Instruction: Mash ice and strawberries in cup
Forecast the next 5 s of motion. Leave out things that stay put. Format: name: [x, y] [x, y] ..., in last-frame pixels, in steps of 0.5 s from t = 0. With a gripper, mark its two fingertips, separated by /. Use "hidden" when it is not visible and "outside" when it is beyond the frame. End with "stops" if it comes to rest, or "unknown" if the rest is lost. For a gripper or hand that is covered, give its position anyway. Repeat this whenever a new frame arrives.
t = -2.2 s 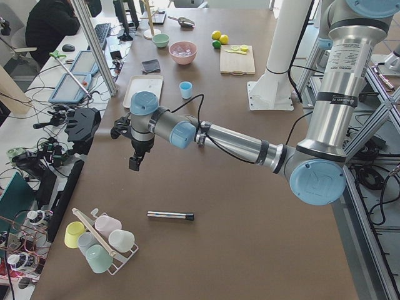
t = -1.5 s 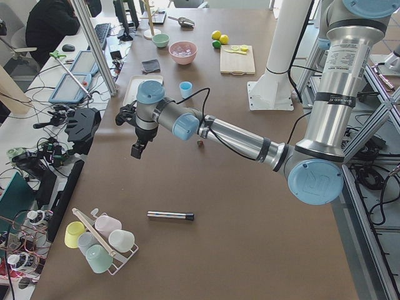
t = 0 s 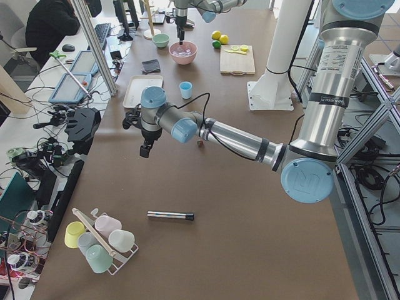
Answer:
clear ice cube: [188, 52] [188, 52] [188, 52] [188, 52] [189, 52] [189, 51] [187, 48] [183, 46] [178, 58] [174, 70] [177, 76]
robot's left gripper: [146, 156]/[155, 140] [146, 168]/[154, 152] [147, 167]/[155, 150] [147, 166]/[155, 150] [147, 166]/[156, 150] [147, 166]/[156, 150] [147, 165]/[156, 149] [148, 166]/[156, 150] [149, 169]/[157, 152] stops
robot's right gripper: [180, 45]/[178, 38] [181, 47]/[179, 40] [185, 51]/[182, 45] [188, 54]/[185, 48] [188, 54]/[186, 49] [188, 54]/[187, 51] [187, 52]/[187, 50] [181, 43]/[180, 41] [176, 48]/[175, 46] [170, 69]/[170, 66] [174, 83]/[174, 80]

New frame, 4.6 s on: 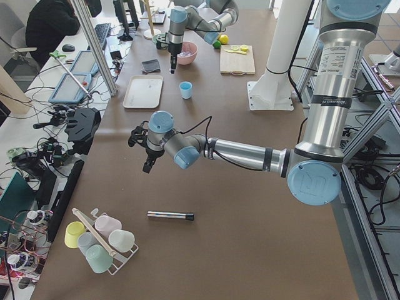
clear ice cube: [173, 73] [178, 78] [183, 82] hidden hidden hidden hidden hidden hidden hidden hidden
robot's right gripper: [171, 74]/[171, 71] [176, 85]/[176, 82] [181, 84]/[181, 81] [184, 84]/[183, 82] [184, 86]/[184, 83] [180, 82]/[180, 77] [170, 57]/[169, 53] [170, 51]/[167, 47] [173, 55]/[169, 51] [176, 55]/[172, 51] [178, 56]/[174, 52]

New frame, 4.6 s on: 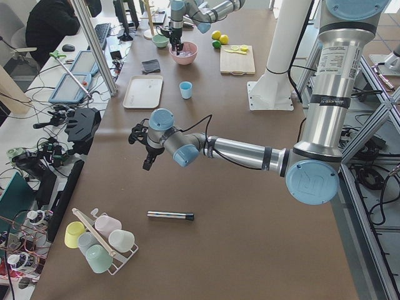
clear ice cube: [179, 54] [179, 54] [179, 54] [179, 53] [178, 49] [178, 52] [178, 66] [179, 78] [181, 79] [184, 81] [185, 82]
robot's right gripper: [177, 55]/[172, 52] [179, 56]/[174, 53] [179, 58]/[175, 55] [178, 57]/[176, 55] [176, 50]/[175, 48] [177, 52]/[176, 50] [176, 68]/[175, 66] [179, 80]/[179, 78] [182, 81]/[181, 79] [184, 83]/[184, 80] [185, 84]/[185, 82]

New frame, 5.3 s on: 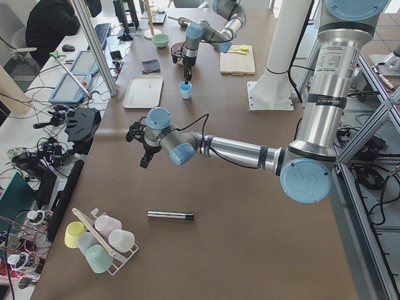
robot's right gripper: [184, 84]/[183, 79] [175, 65]/[174, 59] [179, 53]/[176, 48] [183, 47]/[178, 43] [186, 49]/[179, 44] [188, 52]/[179, 47] [185, 55]/[178, 51] [184, 55]/[178, 51] [185, 55]/[178, 51] [183, 55]/[179, 52] [182, 53]/[179, 51]

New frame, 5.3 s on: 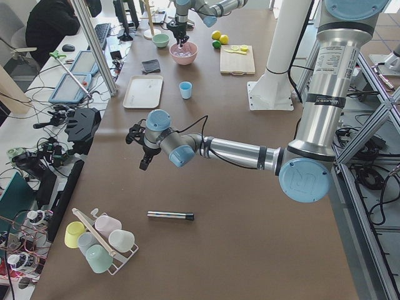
clear ice cube: [180, 47] [180, 57] [180, 68] [181, 78] [184, 82] hidden hidden hidden hidden hidden hidden
robot's left gripper: [145, 168]/[154, 152] [145, 168]/[154, 152] [145, 164]/[154, 149] [146, 162]/[154, 147] [146, 161]/[154, 146] [146, 158]/[154, 143] [157, 142]/[164, 127] [188, 134]/[192, 121] [199, 145]/[203, 132] [199, 149]/[203, 137] [198, 149]/[201, 138]
robot's right gripper: [180, 48]/[177, 46] [175, 55]/[173, 53] [176, 70]/[175, 68] [179, 79]/[178, 76] [182, 82]/[181, 80] [183, 85]/[182, 80] [175, 74]/[173, 65] [168, 44]/[164, 37] [168, 37]/[164, 30] stops

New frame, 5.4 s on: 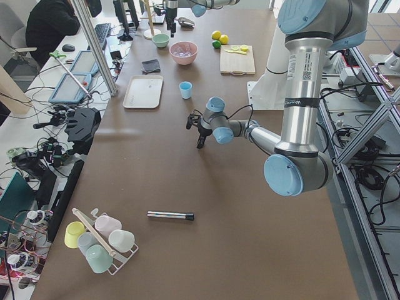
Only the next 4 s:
red strawberry: [200, 143] [200, 142] [192, 121] [182, 98] [176, 80] [179, 82] [182, 84] hidden hidden
robot's left gripper: [198, 148]/[200, 140] [198, 145]/[200, 140] [191, 126]/[192, 122] [180, 91]/[181, 87] [175, 81]/[176, 77] [180, 82]/[181, 79] [181, 85]/[182, 82] [182, 87]/[183, 81] [180, 93]/[182, 84]
robot's right gripper: [171, 38]/[168, 31] [172, 37]/[168, 31] [172, 37]/[168, 31] [172, 38]/[169, 31] [174, 37]/[170, 30] [177, 36]/[173, 29] [178, 35]/[174, 29] [178, 35]/[174, 29] [176, 29]/[172, 23]

